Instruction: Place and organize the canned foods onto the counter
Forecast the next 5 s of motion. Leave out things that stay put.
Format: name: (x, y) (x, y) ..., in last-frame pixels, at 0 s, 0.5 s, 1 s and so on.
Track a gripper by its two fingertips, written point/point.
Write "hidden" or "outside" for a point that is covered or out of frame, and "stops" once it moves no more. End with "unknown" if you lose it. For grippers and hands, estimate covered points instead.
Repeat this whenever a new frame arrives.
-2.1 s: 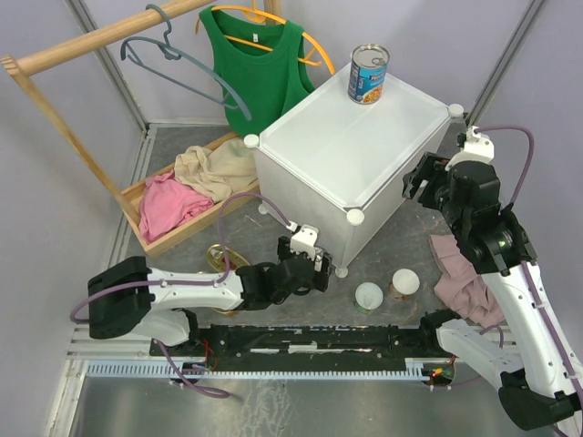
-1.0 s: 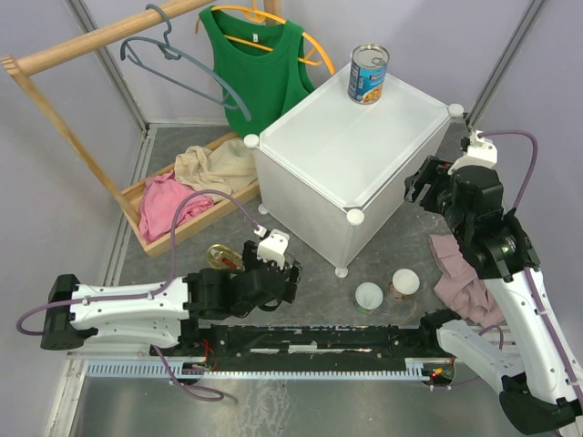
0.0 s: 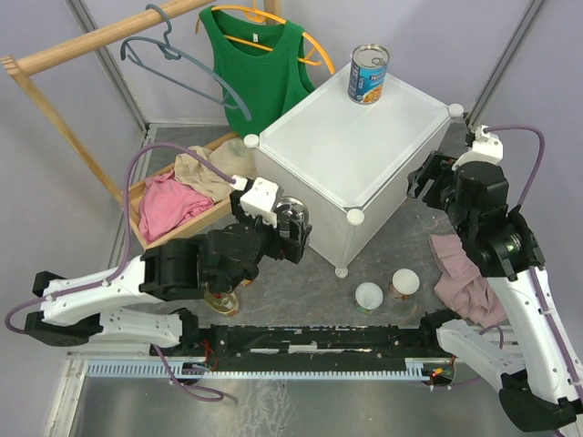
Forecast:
dark blue labeled can: (291, 220) (309, 195) (334, 180) (351, 166) (358, 148) (366, 138) (376, 136) stops
robot's left gripper: (272, 209)/(308, 224) (284, 180)/(324, 199) (309, 168)/(350, 190) (326, 136)/(363, 155) (346, 125)/(380, 139) (355, 117)/(387, 128) (367, 114)/(397, 127) (370, 115)/(400, 128) (373, 117)/(401, 130) (375, 118)/(403, 132) (371, 116)/(400, 128)
robot's right gripper: (412, 174)/(441, 182) (413, 172)/(443, 179) (415, 169)/(444, 177) (414, 164)/(444, 172) (413, 157)/(445, 165) (405, 155)/(441, 160) (396, 164)/(432, 165) (386, 162)/(420, 162) (375, 162)/(407, 158) (367, 156)/(398, 150) (365, 151)/(394, 145)

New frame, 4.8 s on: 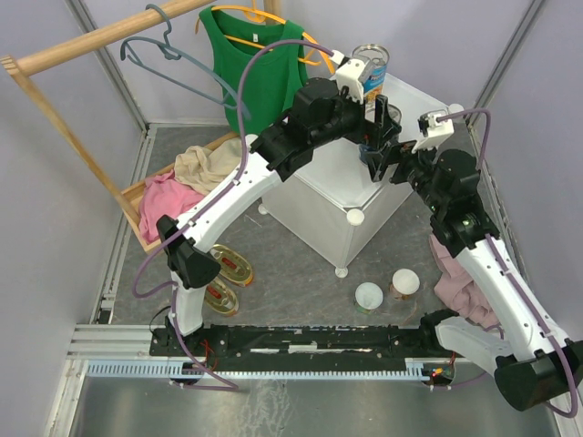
dark blue labeled can: (379, 134) (375, 130) (374, 129) (380, 126) (386, 120) (393, 112) (402, 104) (409, 99) stops
robot's left gripper: (372, 117)/(401, 129) (368, 114)/(397, 126) (365, 112)/(395, 123) (360, 110)/(391, 120) (367, 112)/(400, 125) (338, 131)/(372, 142) (303, 143)/(338, 154) (287, 160)/(321, 170) (282, 165)/(316, 176) (280, 167)/(314, 177) (274, 168)/(308, 178)
robot's right gripper: (366, 153)/(396, 146) (361, 149)/(392, 142) (362, 147)/(386, 141) (361, 146)/(387, 140) (371, 140)/(398, 139) (378, 129)/(406, 130) (388, 118)/(416, 121) (395, 113)/(423, 116) (396, 111)/(424, 114) (394, 115)/(428, 119) (399, 122)/(433, 127)

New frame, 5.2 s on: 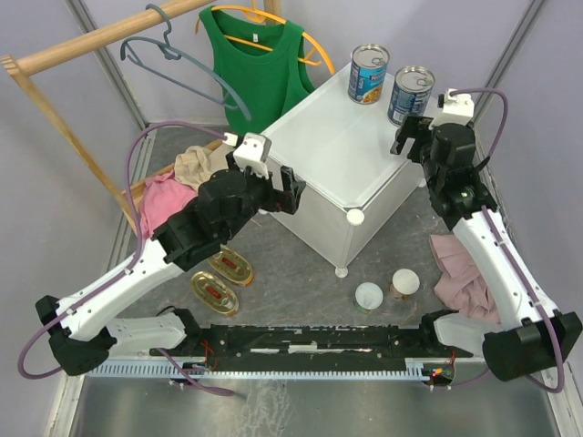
robot's left gripper: (269, 172)/(303, 182) (254, 187)/(288, 196) (254, 199)/(287, 208) (259, 203)/(290, 213) (262, 201)/(293, 212) (262, 202)/(292, 213) (262, 203)/(292, 214) (262, 205)/(292, 216) stops
robot's right gripper: (400, 131)/(436, 136) (408, 152)/(444, 157) (413, 203)/(446, 215) (406, 235)/(434, 254) (402, 245)/(427, 267) (403, 253)/(427, 276) (400, 261)/(424, 284) (396, 265)/(420, 288) (394, 266)/(417, 287) (397, 271)/(415, 287) (399, 268)/(417, 284)

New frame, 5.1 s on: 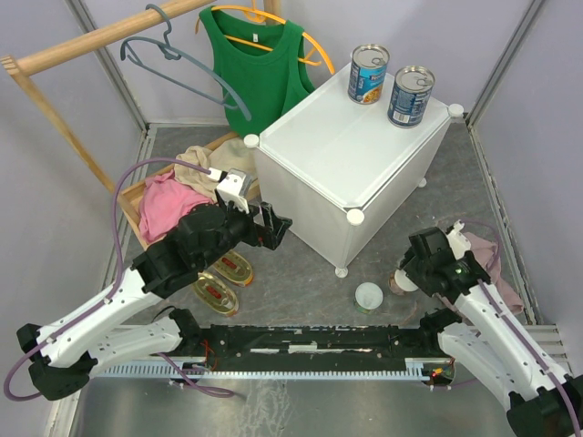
small orange can with white lid: (404, 280) (407, 267) (411, 251) (413, 230) (411, 203) (399, 173) (385, 157) (373, 151) (365, 149) (360, 146) (353, 142)
robot's left gripper: (260, 209)/(290, 220) (260, 209)/(290, 219) (260, 209)/(290, 219) (262, 208)/(291, 219) (262, 206)/(292, 216) (263, 203)/(293, 214) (268, 199)/(298, 209) (273, 194)/(304, 204) (277, 192)/(307, 202) stops
robot's right gripper: (399, 265)/(417, 282) (401, 254)/(420, 271) (406, 234)/(426, 250) (409, 211)/(430, 228) (407, 184)/(428, 201) (396, 152)/(417, 170) (381, 137)/(401, 154) (368, 131)/(389, 148) (358, 130)/(380, 146) (353, 127)/(375, 143) (348, 124)/(369, 139)

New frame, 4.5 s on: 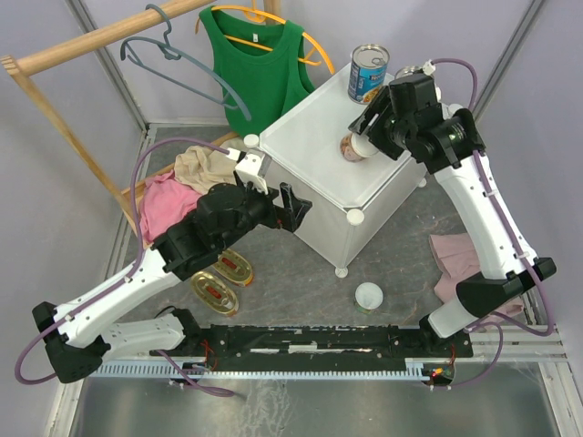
robot's left gripper: (279, 192)/(309, 202) (280, 190)/(310, 201) (282, 190)/(312, 201) (283, 187)/(313, 198) (285, 179)/(316, 190) (286, 175)/(318, 186) (292, 171)/(324, 183) (298, 164)/(330, 178) (311, 164)/(342, 181) (334, 164)/(369, 176) (335, 155)/(370, 162)
robot's right gripper: (353, 127)/(375, 143) (348, 124)/(369, 139) (344, 120)/(367, 137) (340, 122)/(365, 138) (338, 124)/(365, 139) (337, 128)/(366, 139) (334, 130)/(367, 138) (340, 127)/(375, 132) (372, 125)/(406, 133) (409, 147)/(432, 154) (418, 158)/(440, 165)

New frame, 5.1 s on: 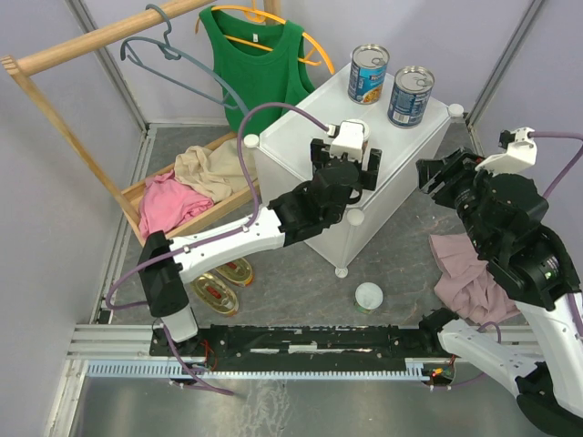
small orange can with white lid: (353, 140) (350, 138) (346, 134) hidden hidden hidden hidden (332, 113) stops
robot's left gripper: (334, 152)/(370, 158) (332, 142)/(364, 147) (332, 135)/(361, 141) (323, 124)/(351, 130) (324, 118)/(350, 125) (325, 112)/(350, 118) (326, 108)/(351, 115) (322, 106)/(353, 115) (316, 109)/(348, 118) (315, 117)/(348, 128) (314, 140)/(347, 155)
robot's right gripper: (419, 159)/(441, 166) (419, 160)/(441, 167) (417, 160)/(439, 167) (417, 158)/(439, 165) (412, 156)/(434, 163) (406, 154)/(428, 161) (405, 152)/(428, 159) (403, 151)/(426, 158) (403, 152)/(425, 158) (403, 158)/(425, 165) (410, 167)/(433, 174)

